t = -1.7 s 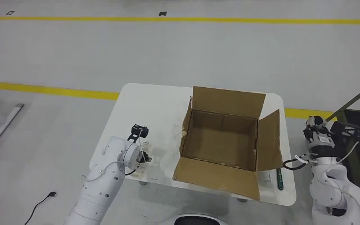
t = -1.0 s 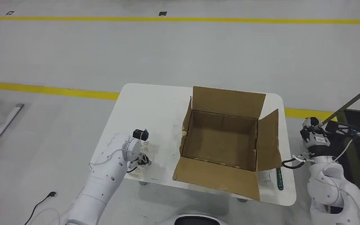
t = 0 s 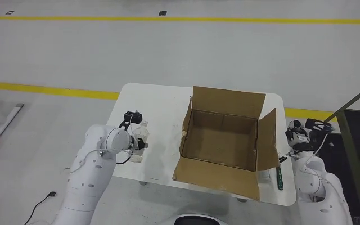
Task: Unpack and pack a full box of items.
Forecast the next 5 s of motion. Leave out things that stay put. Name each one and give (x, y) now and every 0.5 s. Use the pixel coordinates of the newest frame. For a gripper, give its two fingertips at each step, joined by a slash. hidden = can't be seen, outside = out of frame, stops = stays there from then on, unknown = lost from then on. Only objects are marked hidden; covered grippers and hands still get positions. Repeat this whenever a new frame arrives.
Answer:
cardboard box: (220, 141) (211, 141) (201, 141) (193, 141) (191, 141) stops
clear plastic bottle: (139, 143) (138, 141) (138, 140) (138, 138) (147, 130) (158, 126) (165, 129) (171, 132) (177, 135) (175, 138) (177, 140)
robot's left gripper: (133, 142)/(148, 146) (132, 138)/(148, 142) (132, 138)/(148, 142) (133, 138)/(148, 142) (139, 123)/(155, 132) (159, 123)/(173, 133) (165, 125)/(179, 136) (179, 131)/(193, 139) (173, 135)/(187, 140) (170, 138)/(184, 142) (163, 137)/(186, 142)
robot's right gripper: (290, 121)/(291, 121) (263, 125)/(263, 125) (245, 132)/(245, 132) (232, 130)/(232, 130) (265, 119)/(265, 119) (277, 120)/(277, 120) (281, 119)/(282, 120) (285, 119)/(285, 119) (287, 119)/(288, 119) stops

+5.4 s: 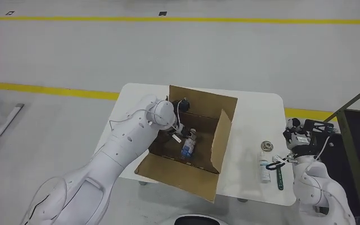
cardboard box: (188, 141) (188, 141) (188, 141) (188, 141) (188, 141) (188, 141) (190, 142) (199, 142) (198, 135) stops
clear plastic bottle: (189, 145) (194, 149) (195, 150) (195, 150) (196, 150) (196, 150) (197, 150) (203, 150) (201, 142) stops
robot's left gripper: (170, 131)/(197, 139) (201, 136)/(225, 157) (210, 139)/(233, 159) (223, 150)/(240, 172) (187, 115)/(211, 137) (136, 117)/(166, 127) (150, 130)/(161, 133) (161, 131)/(161, 131) (157, 131)/(157, 130) (143, 134)/(166, 130) (138, 132)/(166, 129)
robot's right gripper: (289, 119)/(289, 119) (293, 120)/(293, 120) (295, 122)/(295, 122) (295, 123)/(296, 123) (295, 122)/(295, 122) (291, 121)/(291, 122) (290, 123)/(291, 123) (288, 122)/(289, 122) (284, 121)/(285, 121) (277, 133)/(278, 133) (279, 139)/(280, 139)

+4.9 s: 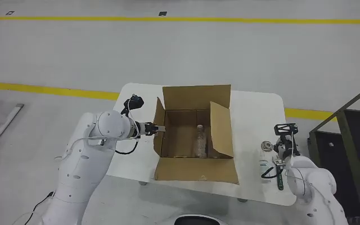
white spray bottle: (264, 168) (264, 168) (265, 168) (265, 168) (266, 165) (265, 151) (262, 146) (228, 129) (201, 125) (188, 136) (188, 139)
robot's left gripper: (138, 132)/(166, 129) (138, 132)/(166, 129) (138, 132)/(166, 129) (138, 132)/(166, 129) (138, 132)/(166, 129) (138, 132)/(166, 129) (138, 132)/(166, 129) (138, 132)/(166, 129) (121, 131)/(148, 120) stops
robot's right gripper: (279, 139)/(280, 139) (280, 156)/(281, 156) (266, 164)/(284, 161) (260, 166)/(274, 165) (260, 165)/(270, 164) (260, 147)/(270, 144) (259, 146)/(268, 143) (222, 126)/(231, 124) (195, 123)/(203, 121) (183, 134)/(192, 133) (183, 137)/(192, 137)

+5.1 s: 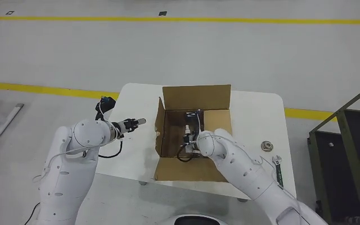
robot's right gripper: (183, 138)/(192, 137) (174, 136)/(198, 133) (187, 126)/(216, 113) (202, 143)/(234, 127) (191, 136)/(221, 123) (193, 136)/(221, 122) (201, 130)/(213, 125) (194, 134)/(218, 123) (196, 138)/(224, 124) (201, 136)/(226, 124) (213, 128)/(215, 127)

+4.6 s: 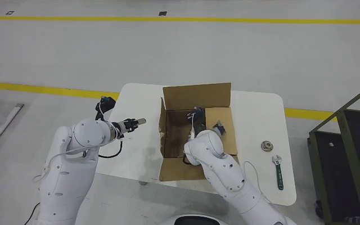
cardboard box: (199, 134) (193, 136) (188, 138) (185, 138) (182, 138) stops
white spray bottle: (192, 141) (188, 142) (183, 142) (180, 143) (178, 143) stops
robot's right gripper: (204, 135)/(225, 125) (213, 127)/(215, 126) (217, 125)/(217, 125) (225, 126)/(225, 126) (232, 132)/(232, 132) (233, 133)/(237, 136) (239, 128)/(254, 135) (273, 131)/(291, 134) (285, 141)/(285, 141) (296, 154)/(296, 154) (290, 162)/(290, 162)

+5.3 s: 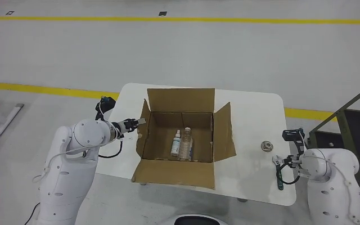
green-handled adjustable wrench: (278, 172) (278, 172) (278, 172) (278, 172) (278, 172) (278, 171) (278, 170) (276, 160) (273, 146) (267, 141) (245, 129)
robot's right gripper: (281, 162)/(302, 162) (275, 166)/(310, 168) (278, 171)/(293, 172) (275, 173)/(288, 174) (274, 172)/(285, 173) (274, 172)/(284, 173) (277, 171)/(278, 171) (275, 161)/(276, 161) (270, 143)/(271, 143) (268, 142)/(268, 142) (243, 130)/(244, 130)

